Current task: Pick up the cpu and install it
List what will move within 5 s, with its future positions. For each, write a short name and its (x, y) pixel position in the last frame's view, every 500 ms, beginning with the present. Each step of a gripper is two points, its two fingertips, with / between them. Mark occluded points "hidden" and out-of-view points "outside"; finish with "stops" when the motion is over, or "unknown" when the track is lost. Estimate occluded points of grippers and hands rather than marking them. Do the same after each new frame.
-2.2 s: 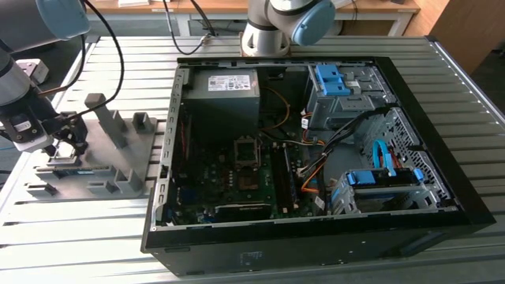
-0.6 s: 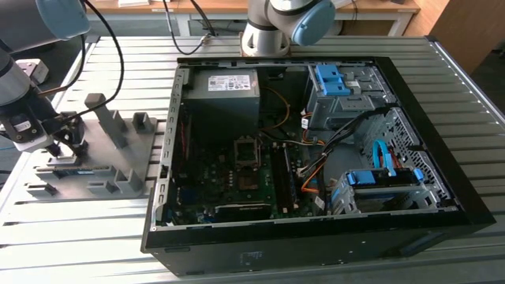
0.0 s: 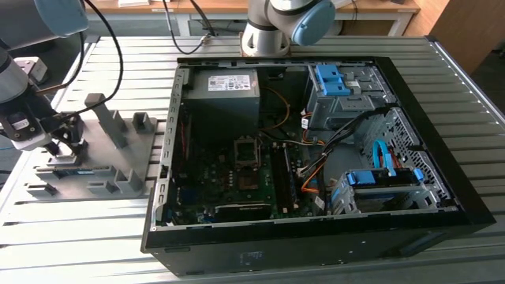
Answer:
square silver CPU chip: (65, 150) (61, 146) (58, 144) (56, 141) (53, 139) (50, 136) (48, 134) (45, 131) (43, 128) (40, 125) (37, 122)
gripper: (81, 154)/(62, 155) (78, 151)/(59, 152) (76, 149)/(57, 150) (74, 146)/(54, 148) (71, 143)/(52, 145) (69, 141)/(49, 142) (67, 138)/(47, 140) (64, 136)/(44, 138) (62, 133)/(41, 135) (59, 130)/(38, 132) (56, 127)/(35, 129)

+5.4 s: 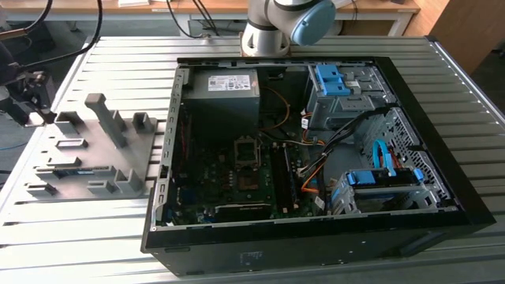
square silver CPU chip: (35, 119) (31, 115) (26, 111) (22, 107) (18, 102) (13, 97) (9, 92) hidden hidden hidden hidden
gripper: (54, 124)/(32, 126) (50, 120)/(28, 122) (46, 116)/(24, 118) (42, 112)/(19, 114) (38, 108)/(15, 110) (34, 104)/(11, 105) (30, 99)/(6, 101) (27, 96)/(2, 97) (24, 92)/outside (20, 89)/outside (17, 85)/outside

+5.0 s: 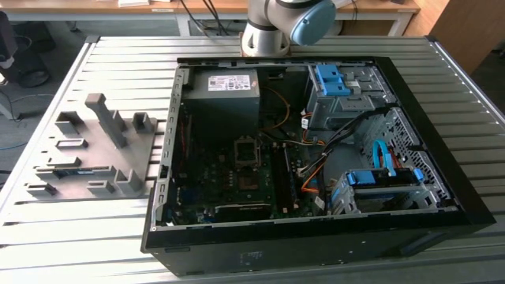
gripper: (17, 85)/outside (13, 81)/outside (9, 76)/outside (4, 71)/outside outside outside (4, 65)/outside (13, 65)/outside (21, 64)/outside (29, 64)/(2, 66) (37, 64)/(10, 66)

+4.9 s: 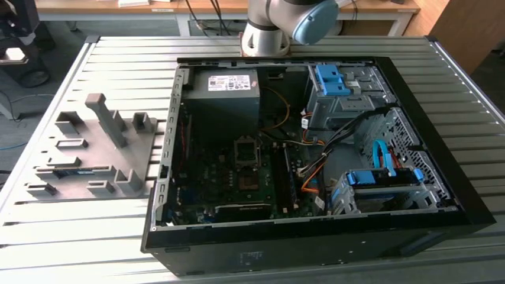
square silver CPU chip: (14, 55) (23, 55) (31, 55) (39, 54) (47, 54) (55, 54) (63, 54) (70, 54) (78, 54) (86, 54) (94, 54)
gripper: (36, 64)/(8, 66) (44, 63)/(17, 65) (52, 63)/(25, 65) (59, 63)/(32, 65) (66, 63)/(39, 64) (74, 62)/(47, 64) (82, 62)/(55, 64) (89, 62)/(62, 64) (96, 61)/(69, 63) (104, 61)/(77, 63) (111, 61)/(84, 63)

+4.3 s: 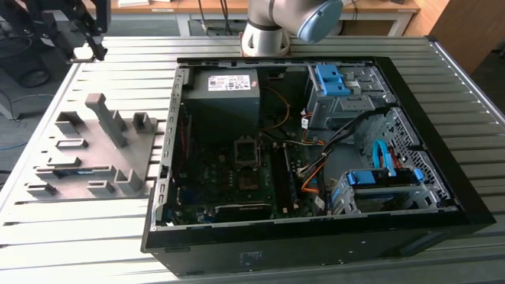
square silver CPU chip: (83, 54) (91, 54) (98, 54) (104, 54) (110, 54) (116, 54) (122, 53) (129, 53) (135, 53) (141, 53) (147, 53)
gripper: (101, 61)/(74, 63) (108, 61)/(81, 63) (114, 61)/(88, 62) (120, 61)/(94, 62) (127, 60)/(100, 62) (132, 60)/(106, 62) (139, 60)/(113, 62) (145, 60)/(119, 61) (151, 59)/(125, 61) (157, 59)/(132, 61) (163, 59)/(138, 61)

